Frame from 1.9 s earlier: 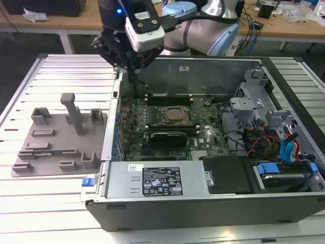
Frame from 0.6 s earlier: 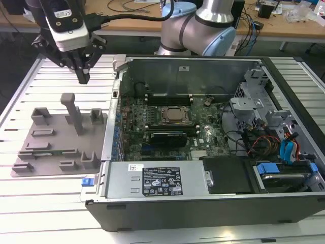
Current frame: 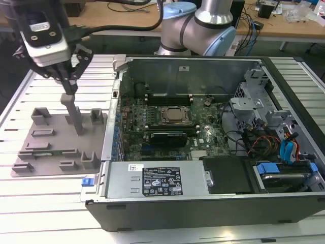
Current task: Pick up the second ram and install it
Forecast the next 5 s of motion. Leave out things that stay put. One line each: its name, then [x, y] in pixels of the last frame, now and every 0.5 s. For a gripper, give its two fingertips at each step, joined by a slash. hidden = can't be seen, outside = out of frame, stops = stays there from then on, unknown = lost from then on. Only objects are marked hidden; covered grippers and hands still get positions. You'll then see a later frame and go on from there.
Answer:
black robot gripper: [69, 95]/[72, 94] [54, 96]/[57, 96] [42, 100]/[45, 100] [30, 104]/[34, 104] stops

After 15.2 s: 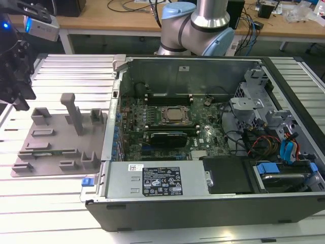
black robot gripper: [23, 110]/[31, 99] [24, 112]/[32, 101] [27, 116]/[35, 105] [28, 118]/[36, 107] [30, 120]/[37, 109] [31, 123]/[39, 112] [33, 125]/[40, 114] [34, 127]/[41, 116] [36, 129]/[43, 118] [37, 131]/[44, 120] [38, 133]/[45, 122]

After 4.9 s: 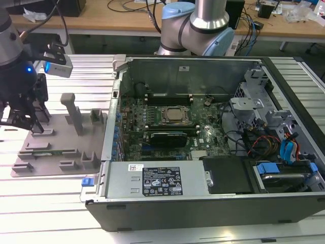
black robot gripper: [38, 133]/[45, 121] [39, 134]/[45, 123] [40, 135]/[46, 124] [41, 136]/[47, 126] [42, 139]/[48, 128] [44, 141]/[49, 130] [45, 143]/[50, 132] [46, 145]/[51, 133] [47, 146]/[52, 135] [48, 147]/[52, 137] [49, 148]/[53, 138]

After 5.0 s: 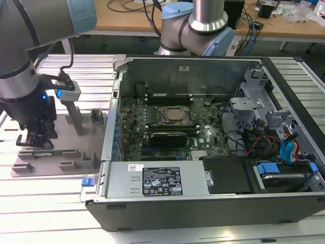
green RAM stick: [48, 153] [48, 153] [48, 153] [48, 153] [48, 153] [48, 154] [48, 154] [48, 154] [47, 152] [44, 149] [42, 145]
black robot gripper: [49, 148]/[53, 138] [48, 153]/[52, 142] [47, 156]/[51, 146] [47, 158]/[51, 148] [47, 158]/[51, 149] [48, 156]/[50, 151] [49, 155]/[50, 152] [49, 155]/[50, 152] [48, 153]/[49, 151] [45, 149]/[46, 147] [43, 146]/[44, 143]

